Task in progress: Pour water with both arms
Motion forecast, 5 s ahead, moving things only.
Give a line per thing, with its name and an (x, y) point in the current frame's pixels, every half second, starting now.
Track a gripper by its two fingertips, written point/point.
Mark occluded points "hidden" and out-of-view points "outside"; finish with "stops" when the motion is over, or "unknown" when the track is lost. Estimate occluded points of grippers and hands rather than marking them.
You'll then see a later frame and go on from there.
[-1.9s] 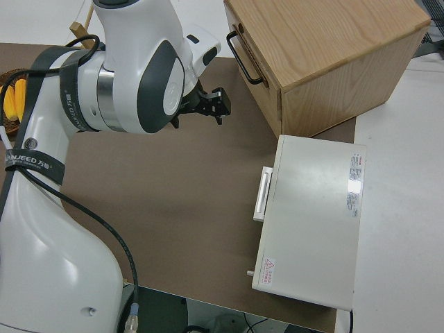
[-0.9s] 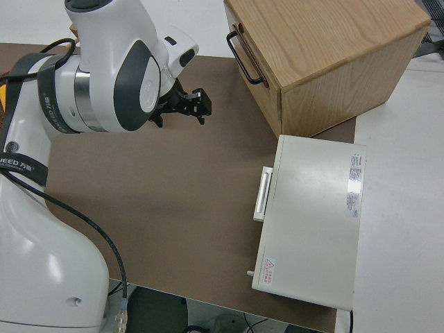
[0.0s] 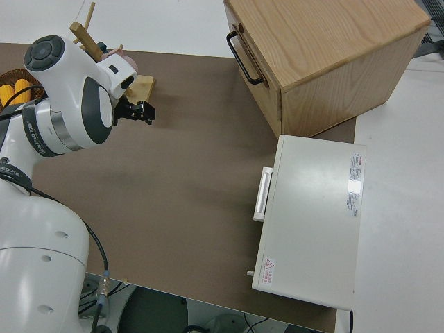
pink mug: (121, 69) (121, 69) (121, 69) (121, 69) (121, 69) (121, 69) (121, 69) (122, 68) (127, 67) (135, 65) (144, 63)
black robot gripper: (116, 126)/(151, 124) (110, 116)/(142, 114) (105, 106)/(133, 103) (104, 98)/(129, 94) (106, 89)/(128, 86) (109, 83)/(127, 80) (113, 80)/(125, 77) (117, 76)/(124, 75) (123, 73)/(129, 72) (131, 71)/(137, 69) (139, 68)/(145, 67)

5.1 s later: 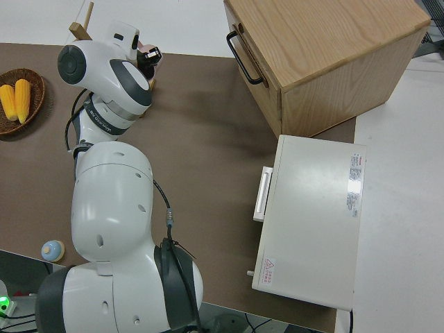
pink mug: (146, 62) (159, 87) (143, 111) (112, 134) (81, 158) (66, 157) (57, 149) stops
black robot gripper: (142, 67)/(147, 66) (153, 90)/(159, 90) (137, 114)/(142, 115) (106, 138)/(111, 140) (76, 163)/(80, 165) (61, 163)/(65, 165) (52, 155)/(57, 157) (50, 152)/(59, 156) (49, 149)/(62, 156) (69, 136)/(88, 143) (97, 118)/(123, 125)

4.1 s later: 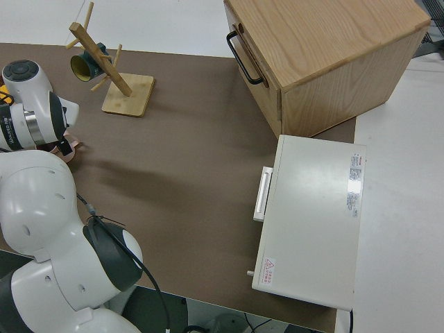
black robot gripper: (49, 148)/(62, 156) (76, 131)/(98, 138) (104, 114)/(133, 120) (132, 107)/(167, 110) (161, 108)/(200, 106) (165, 112)/(206, 111) (168, 117)/(213, 115) (168, 119)/(214, 118) (166, 119)/(211, 118) stops

